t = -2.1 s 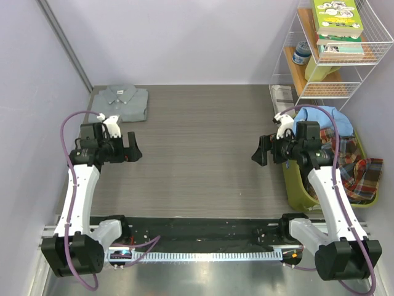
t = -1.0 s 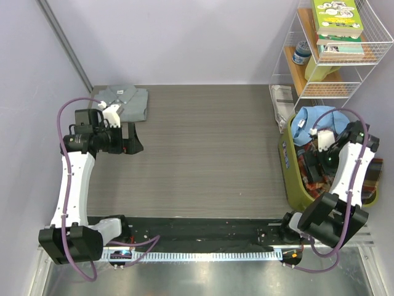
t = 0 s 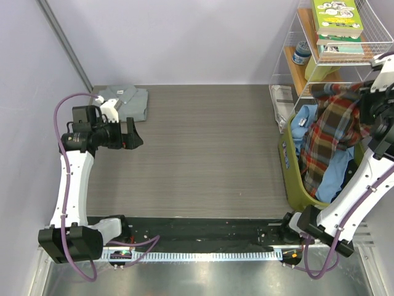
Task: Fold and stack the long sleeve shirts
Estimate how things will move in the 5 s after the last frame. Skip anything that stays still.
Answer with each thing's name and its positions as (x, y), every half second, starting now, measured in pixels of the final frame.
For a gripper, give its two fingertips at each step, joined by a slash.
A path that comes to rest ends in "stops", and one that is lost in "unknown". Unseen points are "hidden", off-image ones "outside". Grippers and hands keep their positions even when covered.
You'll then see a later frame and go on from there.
red and brown plaid shirt: (332, 131) (279, 103) (222, 85) (179, 134) (197, 162) (194, 160) (183, 155) (175, 120) (156, 130) (152, 137) (156, 132)
robot's left gripper: (123, 140)/(142, 141) (123, 135)/(143, 134) (125, 132)/(143, 129) (112, 126)/(129, 124) (144, 167)/(156, 181) (148, 164)/(157, 175) (129, 137)/(129, 137) (122, 94)/(123, 94) (88, 80)/(89, 80) (179, 85)/(179, 85) (115, 53)/(116, 53)
robot's right gripper: (363, 103)/(367, 102) (364, 41)/(368, 41) (232, 56)/(233, 55) (212, 121)/(224, 114) (230, 154)/(242, 147) (212, 162)/(222, 153) (202, 157)/(202, 157) (233, 107)/(233, 107) (211, 92)/(212, 92) (228, 130)/(237, 127) (189, 156)/(194, 151)

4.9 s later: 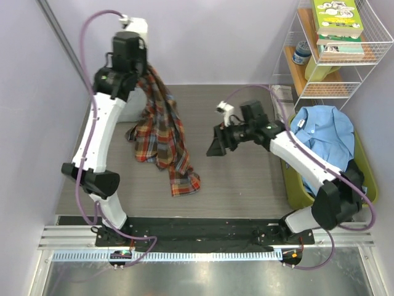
red and brown plaid shirt: (161, 137) (138, 117) (157, 136) (174, 153) (173, 152) (173, 139) (182, 150) (190, 171) stops
robot's left gripper: (140, 62)/(141, 62) (95, 64)/(96, 64) (203, 136)/(204, 136) (144, 110)/(160, 119) (143, 128)/(150, 135) (141, 94)/(141, 94) (193, 179)/(193, 186) (158, 130)/(168, 139) (158, 134)/(164, 137) (151, 155)/(152, 157) (169, 108)/(179, 116)
robot's right gripper: (207, 154)/(215, 148) (168, 119)/(178, 115) (210, 98)/(222, 97) (219, 130)/(232, 123) (207, 155)/(218, 148) (211, 127)/(211, 127) (235, 137)/(241, 131) (227, 145)/(237, 135) (226, 168)/(229, 165) (237, 184)/(239, 177) (229, 141)/(237, 133)

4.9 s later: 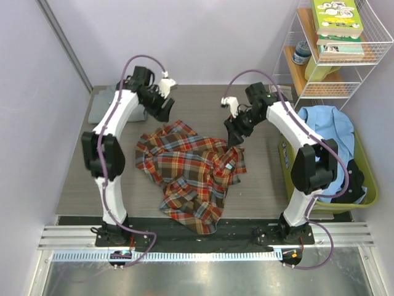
red and brown plaid shirt: (190, 173) (190, 173) (190, 171) (193, 162) (194, 159) (194, 158) (197, 161) (201, 164) (199, 173) (197, 179) (197, 179)
robot's left gripper: (161, 113)/(169, 121) (179, 122)/(189, 131) (185, 106)/(185, 107) (187, 56)/(187, 56) (194, 43)/(194, 43) (193, 41)/(193, 41) (214, 170)/(212, 181) (148, 127)/(159, 136) (137, 159)/(137, 159) (116, 144)/(126, 151) (151, 136)/(154, 145)
robot's right gripper: (229, 146)/(234, 138) (225, 142)/(237, 134) (228, 155)/(239, 148) (231, 136)/(245, 128) (226, 125)/(237, 113) (221, 119)/(223, 117) (239, 109)/(239, 109) (245, 119)/(245, 119) (259, 126)/(259, 126) (251, 143)/(251, 143) (249, 135)/(249, 135)

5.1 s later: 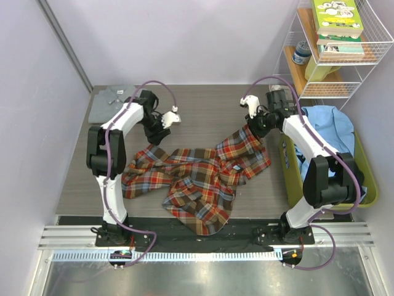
red and brown plaid shirt: (197, 179) (197, 179) (197, 155) (194, 112) (229, 130) (194, 152) (198, 157) (197, 157) (197, 157) (195, 158) (192, 161)
robot's left gripper: (156, 136)/(158, 145) (151, 144)/(152, 151) (131, 108)/(131, 108) (91, 67)/(92, 67) (19, 100)/(20, 100) (76, 50)/(76, 51) (121, 95)/(125, 97) (121, 101)/(136, 107) (136, 160)/(146, 169) (126, 168)/(134, 179) (135, 175)/(141, 186)
robot's right gripper: (249, 135)/(249, 135) (249, 137)/(249, 137) (251, 108)/(251, 108) (278, 59)/(279, 59) outside (289, 24)/(289, 24) (240, 84)/(244, 81) (242, 96)/(256, 88) (245, 156)/(248, 154) (242, 179)/(244, 177) (245, 190)/(247, 187)

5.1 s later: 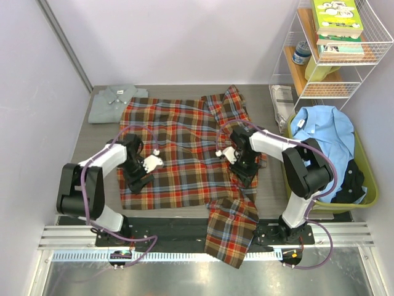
robot's left gripper: (133, 183)/(138, 193) (122, 180)/(125, 192) (132, 153)/(139, 171) (135, 133)/(149, 147) (134, 130)/(150, 144) (134, 130)/(150, 144) (134, 130)/(150, 144) (130, 118)/(147, 129) (126, 89)/(140, 97) (133, 95)/(141, 101) (138, 95)/(142, 99)
robot's right gripper: (247, 187)/(249, 184) (250, 194)/(252, 190) (244, 145)/(253, 137) (247, 139)/(257, 137) (246, 143)/(256, 142) (247, 144)/(260, 143) (247, 144)/(257, 143) (247, 123)/(247, 123) (247, 66)/(248, 66) (247, 49)/(247, 49) (247, 50)/(247, 50)

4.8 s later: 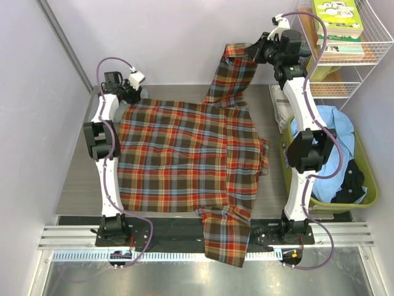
red and brown plaid shirt: (191, 157) (191, 157) (191, 156) (191, 157) (192, 163) (191, 172) (190, 176) (190, 179) stops
robot's left gripper: (137, 95)/(141, 99) (139, 97)/(142, 100) (141, 98)/(141, 98) (129, 89)/(129, 89) (128, 114)/(128, 114) (125, 134)/(125, 134) (124, 146)/(124, 146) (123, 148)/(124, 148) (125, 134)/(132, 153) (153, 121)/(161, 147) (198, 137)/(203, 161)
robot's right gripper: (247, 50)/(247, 50) (247, 50)/(247, 50) (246, 50)/(246, 50) (252, 53)/(252, 53) (260, 76)/(260, 76) (264, 101)/(264, 101) (253, 132)/(253, 132) (251, 131)/(251, 131) (224, 148)/(224, 148) (212, 141)/(212, 141) (206, 137)/(206, 137)

